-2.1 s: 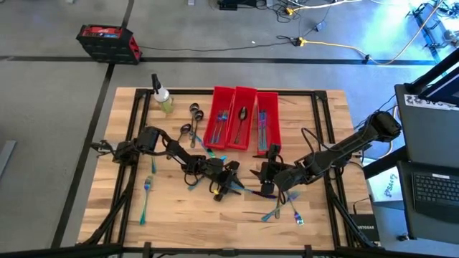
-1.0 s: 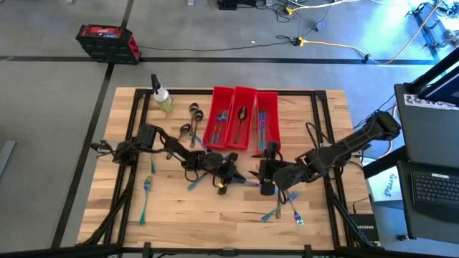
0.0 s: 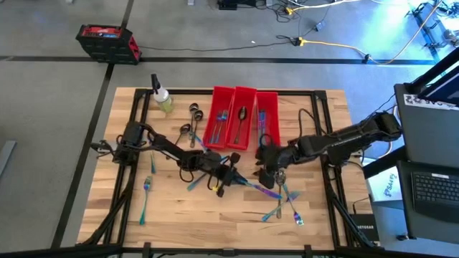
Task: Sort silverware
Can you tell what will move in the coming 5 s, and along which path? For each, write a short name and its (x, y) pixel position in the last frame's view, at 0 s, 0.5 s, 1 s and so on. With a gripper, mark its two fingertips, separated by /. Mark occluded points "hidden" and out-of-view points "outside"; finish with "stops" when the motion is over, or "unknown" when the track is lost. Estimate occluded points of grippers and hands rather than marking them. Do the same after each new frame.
iridescent knife: (258, 188) (258, 188) (263, 185) (267, 185) (268, 184) (268, 183) (268, 183) (269, 184) (271, 181) (276, 172) (280, 163)
robot's left gripper: (247, 182)/(247, 183) (247, 181)/(246, 182) (251, 179)/(250, 180) (253, 179)/(252, 180) (256, 176)/(255, 177) (255, 177)/(254, 178) (255, 176)/(254, 177) (255, 177)/(254, 178) (256, 177)/(255, 181) (256, 177)/(254, 182) (257, 164)/(257, 170)
robot's right gripper: (254, 174)/(256, 165) (250, 176)/(252, 169) (251, 182)/(253, 174) (254, 181)/(256, 174) (255, 183)/(257, 176) (257, 182)/(258, 177) (257, 181)/(258, 180) (258, 183)/(258, 183) (258, 184)/(258, 184) (260, 170)/(260, 170) (272, 164)/(272, 164)

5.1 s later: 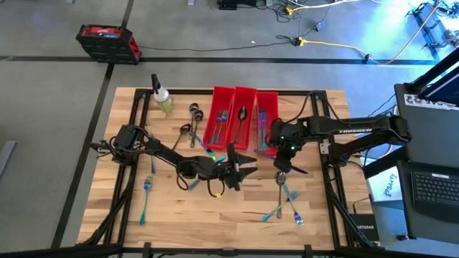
iridescent knife: (281, 161) (292, 150) (287, 149) (281, 148) (280, 148) (279, 148) (278, 148) (278, 148) (278, 147) (274, 144) (262, 134)
robot's left gripper: (257, 161)/(257, 168) (258, 153)/(259, 162) (261, 151)/(261, 160) (265, 149)/(265, 156) (266, 150)/(266, 151) (266, 147)/(266, 153) (266, 146)/(266, 152) (265, 148)/(265, 148) (266, 147)/(266, 147) (266, 147)/(266, 147) (264, 130)/(264, 130)
robot's right gripper: (274, 163)/(274, 163) (284, 150)/(284, 150) (278, 151)/(278, 151) (275, 149)/(275, 149) (275, 149)/(275, 149) (275, 149)/(275, 149) (275, 149)/(275, 149) (275, 149)/(275, 149) (275, 147)/(275, 147) (272, 148)/(272, 143) (272, 135)/(275, 122)

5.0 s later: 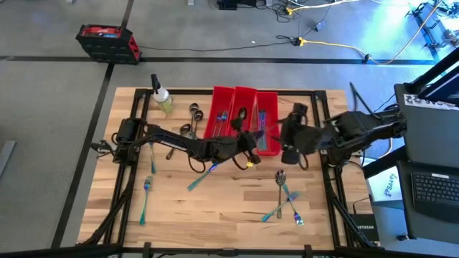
iridescent knife: (262, 134) (268, 110) (271, 112) (268, 120) (265, 128) stops
iridescent fork: (280, 206) (280, 206) (280, 206) (280, 206) (280, 206) (280, 206) (280, 206) (280, 206) (280, 206) (280, 206) (282, 183)
iridescent fork: (293, 205) (293, 205) (293, 205) (293, 205) (293, 205) (293, 205) (293, 205) (293, 205) (293, 205) (293, 205) (300, 196)
robot's left gripper: (264, 130)/(264, 130) (268, 112)/(268, 112) (267, 120)/(267, 120) (265, 126)/(265, 126) (265, 125)/(268, 125) (278, 125)/(283, 128) (264, 165)/(268, 171) (275, 205)/(274, 209) (273, 204)/(273, 204) (263, 196)/(263, 196) (255, 200)/(255, 200)
robot's right gripper: (272, 135)/(275, 122) (287, 124)/(291, 111) (290, 129)/(293, 116) (287, 135)/(289, 123) (287, 138)/(288, 125) (294, 148)/(294, 136) (282, 162)/(283, 153) (276, 170)/(278, 165) (281, 173)/(281, 173) (281, 175)/(281, 175) (276, 180)/(276, 180)

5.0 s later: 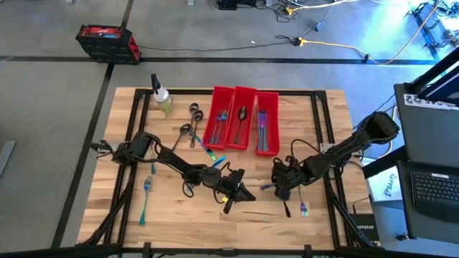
silver spoon: (282, 194) (280, 191) (281, 193) (283, 195) (277, 188) (273, 183) (273, 184) (273, 184) (273, 181) (271, 171) (265, 167)
iridescent fork: (282, 183) (278, 183) (279, 181) (279, 183) (278, 177) (277, 174) (275, 177) (275, 177) (274, 176) hidden (273, 168)
iridescent fork: (300, 196) (296, 193) (296, 194) (296, 194) (292, 191) (289, 188) (288, 187) (288, 187) (288, 187) stops
robot's left gripper: (255, 200)/(255, 200) (247, 196)/(247, 196) (247, 193)/(247, 193) (247, 191)/(247, 191) stops
robot's right gripper: (276, 180)/(276, 180) (274, 175)/(274, 175) (279, 180)/(279, 180) (278, 180)/(278, 180) (278, 175)/(278, 175) (271, 165)/(271, 165) (263, 168)/(263, 167) (271, 164)/(271, 164) (272, 163)/(272, 163) (282, 163)/(282, 163) (278, 168)/(278, 168)

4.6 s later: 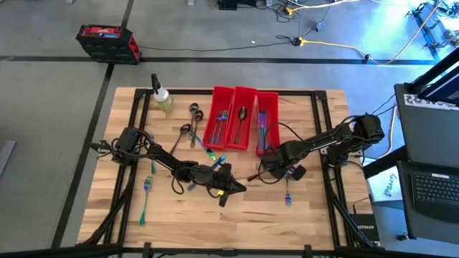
silver spoon: (270, 169) (264, 167) (260, 167) (259, 169) stops
iridescent fork: (288, 185) (285, 185) (280, 186) (277, 186) (276, 184) stops
robot's left gripper: (246, 189)/(246, 189) (246, 186)/(246, 190) (245, 168)/(249, 176) (246, 166)/(250, 172) (248, 166)/(251, 171) (248, 176)/(250, 180) (247, 171)/(250, 174) (241, 176)/(246, 177) (240, 182)/(245, 182) stops
robot's right gripper: (282, 163)/(282, 163) (276, 170)/(276, 170) (274, 170)/(274, 170) (270, 168)/(270, 168) (269, 167)/(269, 167) (267, 168)/(267, 168) stops

